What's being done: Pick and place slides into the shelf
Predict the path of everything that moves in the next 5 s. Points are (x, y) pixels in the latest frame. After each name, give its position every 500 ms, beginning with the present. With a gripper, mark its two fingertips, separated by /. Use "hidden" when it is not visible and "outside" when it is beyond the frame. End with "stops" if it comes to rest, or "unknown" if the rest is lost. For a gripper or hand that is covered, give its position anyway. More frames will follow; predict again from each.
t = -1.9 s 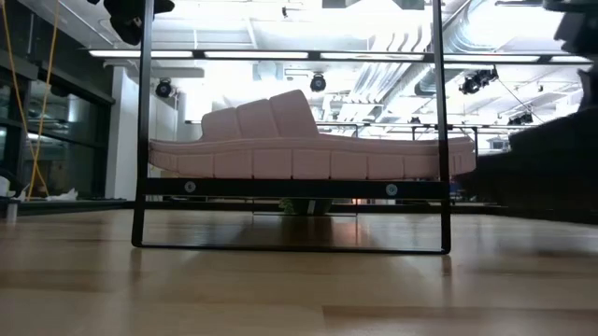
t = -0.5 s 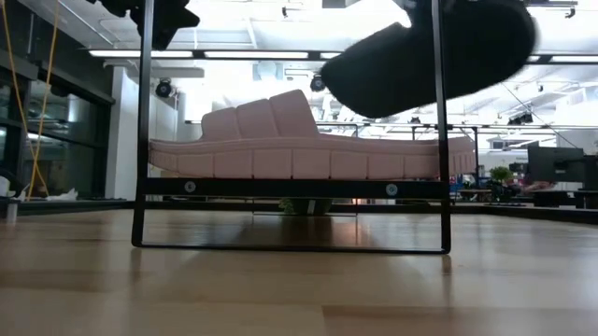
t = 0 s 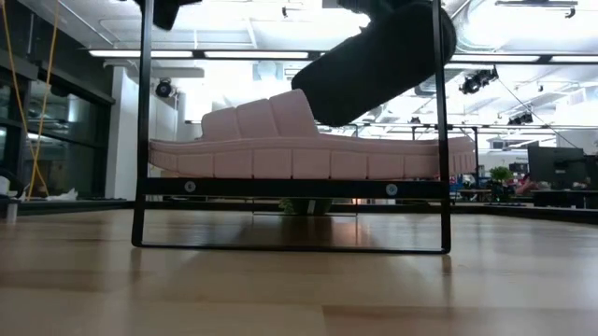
black slide sandal: (374, 61) (363, 55) (348, 49) (319, 40) (291, 32) (285, 22) (278, 12) (270, 5) (264, 2) (257, 0) (250, 0)
robot's left gripper: (211, 5)/outside outside outside outside outside outside outside outside (223, 2)/(205, 2) (218, 8)/(206, 8) (220, 3)/(212, 3)
robot's right gripper: (364, 85)/(364, 85) (347, 85)/(347, 85) (342, 88)/(342, 88) (311, 82)/(311, 82) (284, 61)/(284, 61) (278, 52)/(278, 52) (280, 43)/(280, 43) (277, 28)/(277, 28) (281, 14)/(281, 14) (274, 1)/(274, 1) outside

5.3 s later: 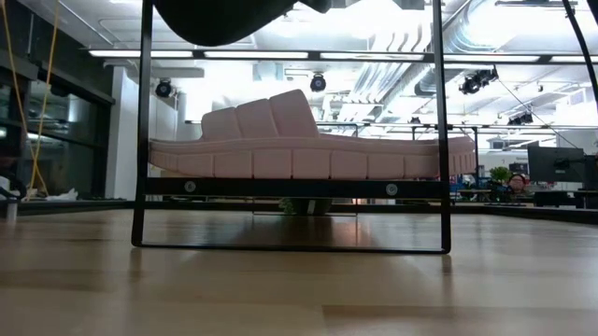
black slide sandal: (248, 0) (246, 0) (237, 0) (226, 0) (216, 0) (210, 0) hidden hidden hidden hidden hidden
robot's left gripper: (216, 3)/(214, 3) (217, 2)/(214, 2) (215, 6)/(212, 6) (203, 19)/(201, 19) outside outside outside outside outside outside outside

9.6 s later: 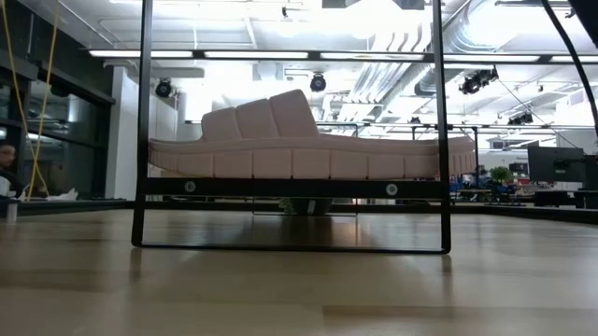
robot's left gripper: outside outside outside outside outside outside (164, 35)/(156, 25) (167, 61)/(164, 55) (169, 53)/(166, 46) (169, 55)/(167, 47) (170, 45)/(170, 36)
robot's right gripper: outside outside outside outside outside outside outside outside (366, 37)/(366, 37) (349, 67)/(349, 67) (338, 94)/(338, 94)

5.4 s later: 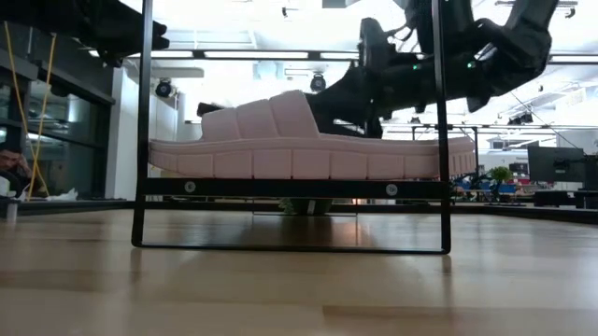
robot's right gripper: (305, 106)/(305, 106) (305, 119)/(305, 119) (312, 139)/(312, 139) (322, 137)/(322, 137) (323, 138)/(323, 138) (324, 142)/(324, 142) (322, 137)/(328, 148) (322, 138)/(332, 157) (324, 144)/(334, 161) (324, 147)/(336, 156) (341, 164)/(353, 168)

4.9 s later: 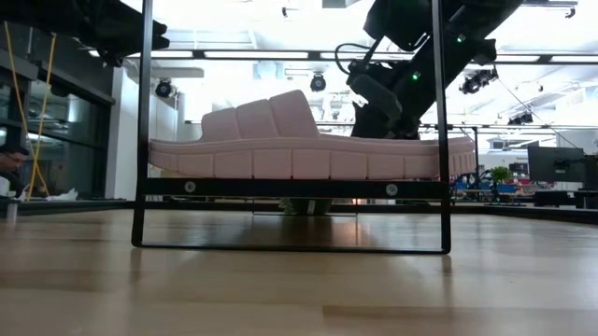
robot's left gripper: (170, 44)/(170, 36) (170, 44)/(170, 36) (170, 45)/(170, 36) (170, 45)/(169, 38) (171, 41)/(170, 33) (171, 36)/(166, 28) (171, 33)/(166, 24) (171, 38)/(169, 28) (170, 51)/(169, 43) (170, 57)/(170, 48) (172, 52)/(170, 42)
robot's right gripper: (341, 164)/(353, 168) (349, 171)/(360, 174) (356, 169)/(365, 173) (361, 151)/(368, 159) (357, 146)/(366, 153) (341, 54)/(337, 74) outside outside outside outside outside

